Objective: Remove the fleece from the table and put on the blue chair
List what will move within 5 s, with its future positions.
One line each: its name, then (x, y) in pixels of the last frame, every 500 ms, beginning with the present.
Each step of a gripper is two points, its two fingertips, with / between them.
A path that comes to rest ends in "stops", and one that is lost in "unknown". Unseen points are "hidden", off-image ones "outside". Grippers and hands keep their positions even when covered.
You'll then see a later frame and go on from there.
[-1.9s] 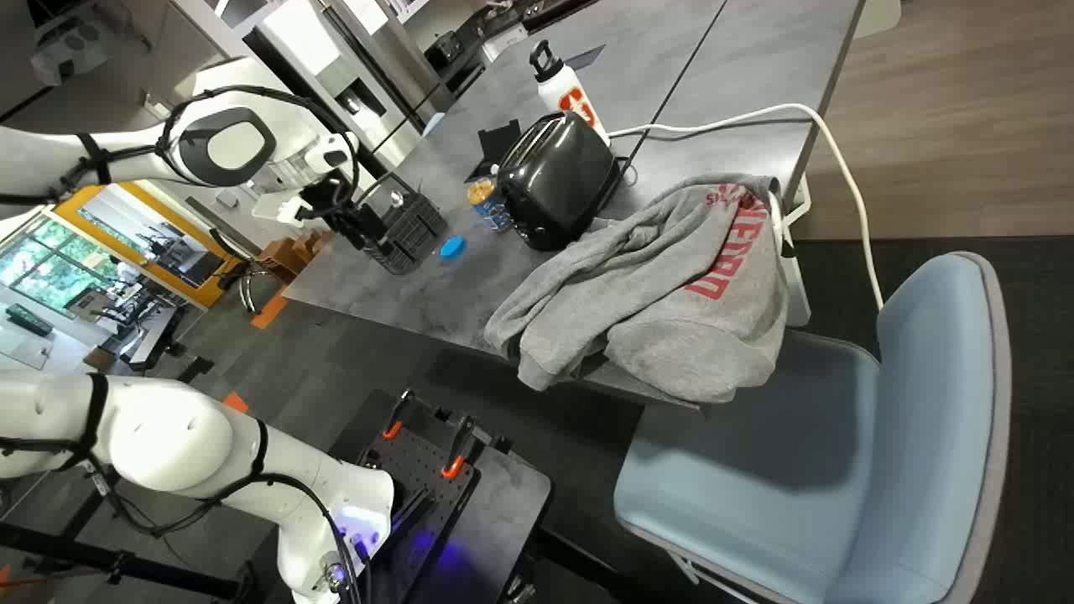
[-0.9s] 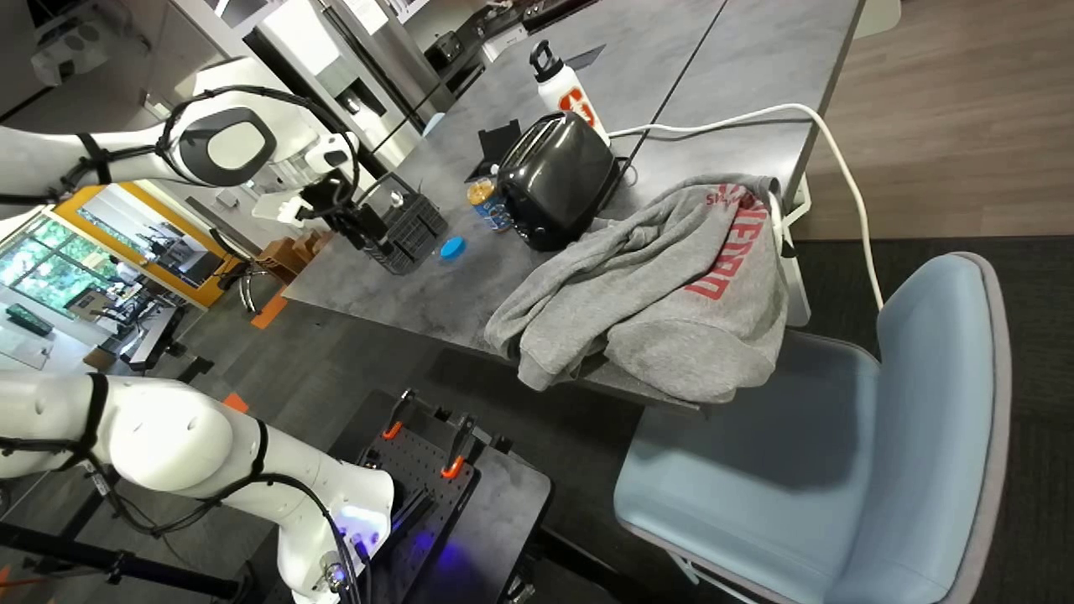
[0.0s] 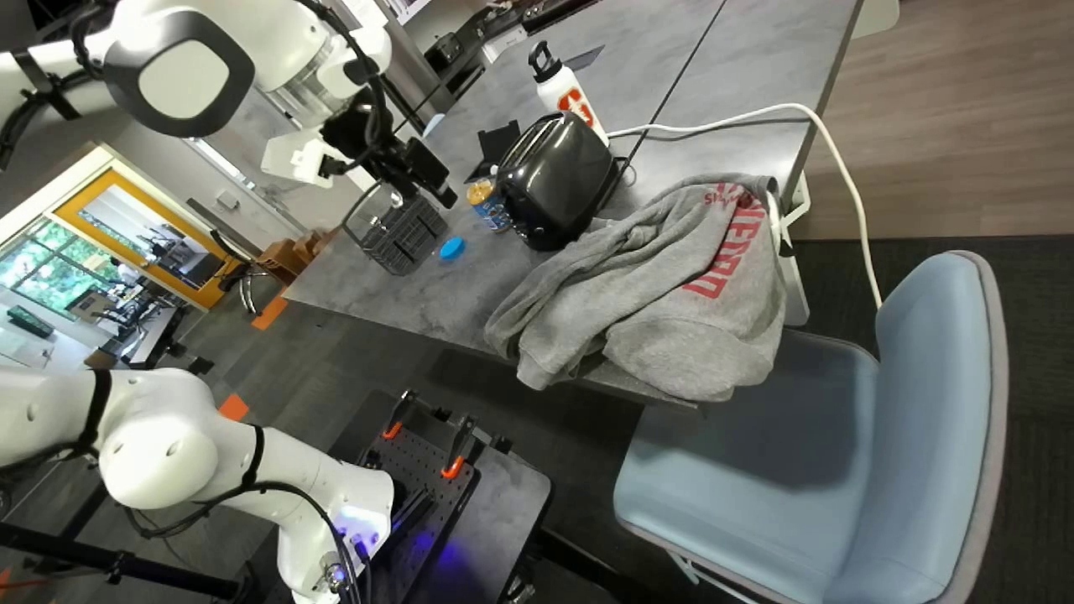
gripper: (453, 201)/(415, 194) (485, 200)/(443, 193) (513, 201)/(470, 188) (594, 238)/(533, 209) (618, 252)/(556, 221) (658, 248)/(591, 219) (723, 255)/(651, 229) (745, 259)/(676, 234) (755, 265)/(687, 242) (774, 275)/(709, 254) (767, 280)/(705, 260)

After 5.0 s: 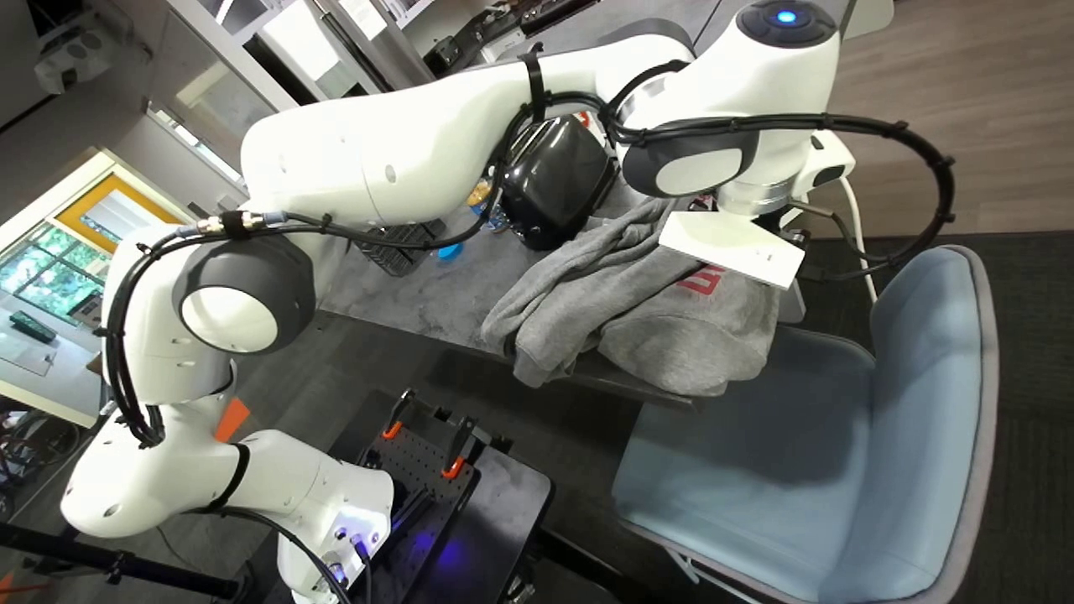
grey fleece with red lettering: (651, 285) (651, 285) (668, 291) (686, 297) (745, 282) (795, 235) (834, 191) (854, 229) (885, 264) (905, 318) (941, 372)
gripper: (767, 280)/(705, 260) (749, 281)/(713, 269) (745, 271)/(741, 270) (767, 245)/(763, 244) (797, 187)/(792, 188) (796, 104)/(789, 106) outside outside outside outside outside

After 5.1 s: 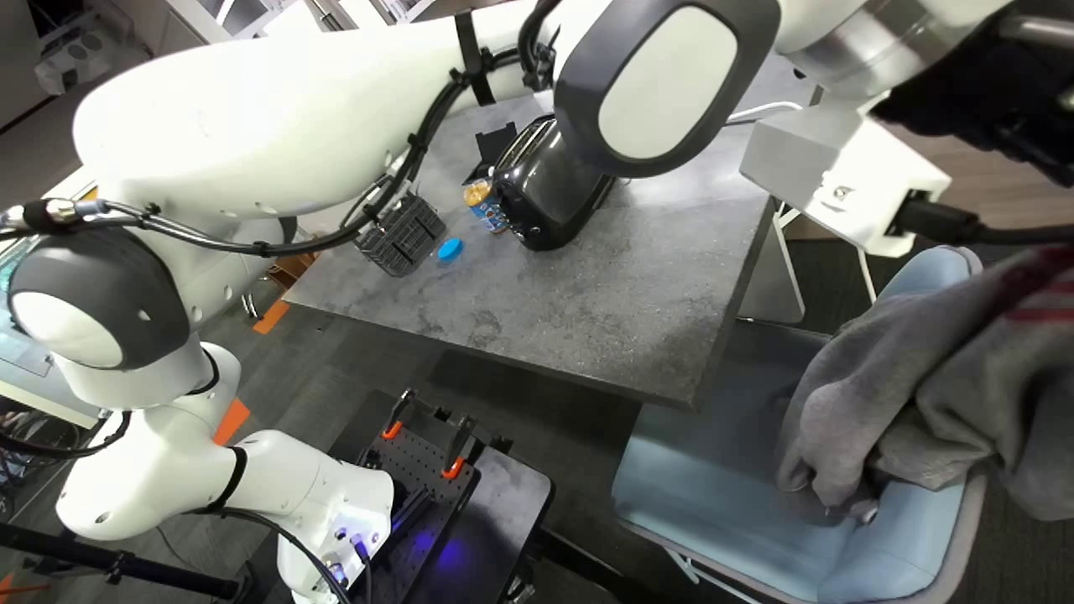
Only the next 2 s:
grey fleece with red lettering: (946, 379) (943, 411) stops
gripper: outside outside/(985, 172) (923, 237)/(816, 226) (778, 256)/(691, 250) (660, 261)/(598, 261)

